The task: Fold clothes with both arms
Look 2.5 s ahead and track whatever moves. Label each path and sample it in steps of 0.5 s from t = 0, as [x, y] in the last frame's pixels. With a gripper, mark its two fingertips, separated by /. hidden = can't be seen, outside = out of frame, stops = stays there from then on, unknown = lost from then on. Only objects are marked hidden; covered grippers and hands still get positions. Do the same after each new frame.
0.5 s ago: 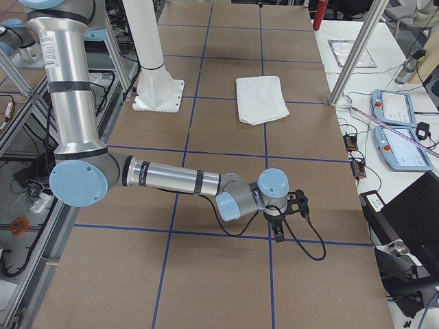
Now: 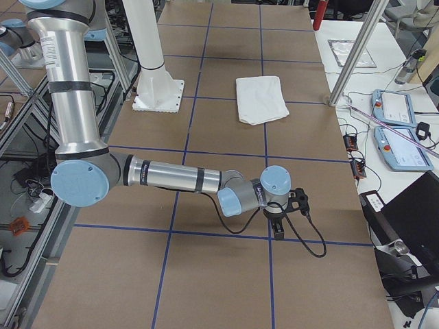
robot's right gripper: [272, 213]/[277, 235] [278, 201]/[284, 222] [278, 191]/[284, 211] [279, 183]/[287, 204] [277, 180]/[285, 201] [275, 181]/[283, 201]

